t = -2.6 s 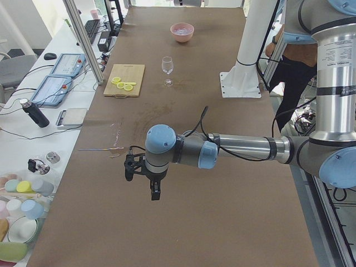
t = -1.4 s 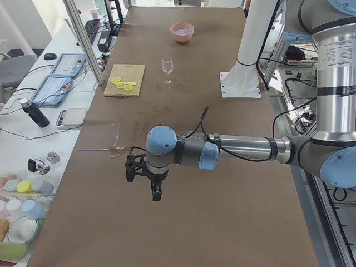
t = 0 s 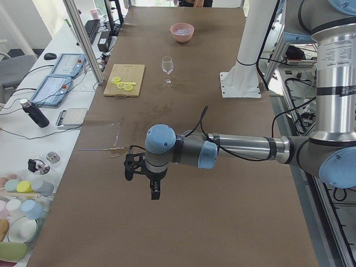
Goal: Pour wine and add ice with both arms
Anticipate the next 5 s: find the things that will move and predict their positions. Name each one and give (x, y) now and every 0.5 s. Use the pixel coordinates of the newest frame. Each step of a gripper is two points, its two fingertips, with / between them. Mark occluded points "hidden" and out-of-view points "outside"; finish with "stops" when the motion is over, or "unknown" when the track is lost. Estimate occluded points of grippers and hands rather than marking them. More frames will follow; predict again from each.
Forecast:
robot's left gripper: (154, 195)/(153, 174) (150, 190)/(150, 169) (142, 172)/(146, 152) (140, 151)/(144, 134) (148, 127)/(152, 112) (152, 115)/(158, 102) (158, 116)/(163, 103) (165, 122)/(168, 109) (168, 127)/(170, 113) (173, 131)/(174, 118) (174, 135)/(175, 123)

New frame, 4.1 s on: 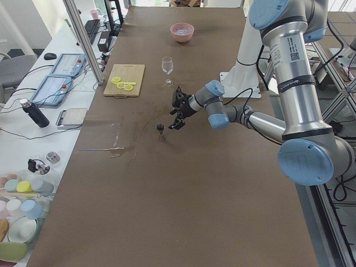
robot's left gripper: (169, 128)/(171, 115) (174, 132)/(175, 119) (174, 135)/(174, 123) (172, 137)/(172, 125) (169, 137)/(170, 125) (166, 137)/(167, 125) (165, 139)/(165, 127) (165, 139)/(165, 128) (165, 138)/(165, 127) (164, 141)/(164, 130) (161, 141)/(162, 130)

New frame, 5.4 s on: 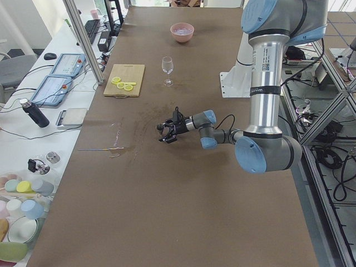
steel jigger: (161, 132) (161, 132) (161, 132) (161, 132) (161, 132) (159, 130) (157, 128) (157, 115) (157, 103) (159, 90) (162, 78)
robot's left gripper: (159, 140)/(159, 128) (157, 140)/(158, 128) (155, 137)/(156, 130) (155, 136)/(155, 131) (155, 136)/(155, 131) (155, 134)/(155, 131) (153, 131)/(154, 129) (152, 119)/(152, 116) (154, 102)/(155, 99) (155, 86)/(156, 84) (157, 75)/(158, 73)

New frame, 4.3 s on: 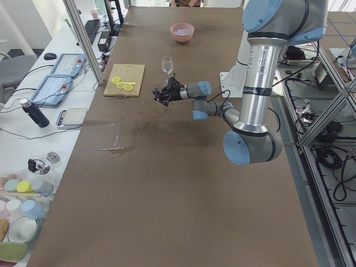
steel jigger: (157, 96) (161, 83) (164, 71) (167, 66) (169, 62) (170, 57) (171, 54) (171, 56) (171, 57) (172, 57) (174, 59)
robot's left gripper: (155, 94)/(156, 92) (156, 79)/(157, 77) (161, 72)/(162, 70) (166, 69)/(168, 67) (167, 66)/(169, 64) (167, 62)/(169, 60) (167, 58)/(169, 57) (167, 61)/(169, 60) (167, 61)/(169, 59) (167, 62)/(169, 61) (169, 64)/(171, 63)

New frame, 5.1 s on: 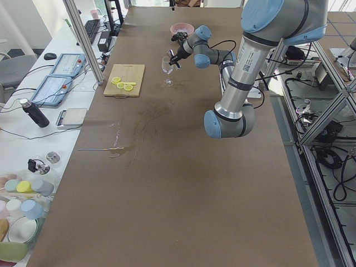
steel jigger: (174, 60) (175, 58) (176, 56) (176, 56) (176, 58) (175, 59) (175, 59) (174, 56) (173, 54) (172, 52) (170, 52)

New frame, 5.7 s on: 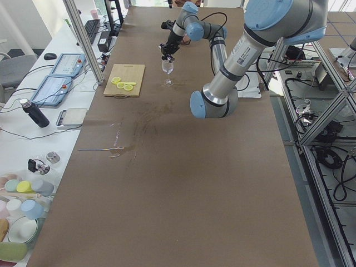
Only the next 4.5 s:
steel jigger: (167, 55) (160, 65) (152, 75) (146, 88) (141, 106) (139, 115) (139, 121) (138, 125) (140, 126) (141, 129)
robot's left gripper: (162, 61)/(164, 61) (155, 68)/(157, 67) (146, 79)/(148, 77) (141, 95)/(142, 93) (138, 110)/(139, 108) (134, 119)/(135, 117) (131, 124)/(132, 121) (135, 128)/(135, 126) (137, 130)/(137, 127) (138, 134)/(138, 131)

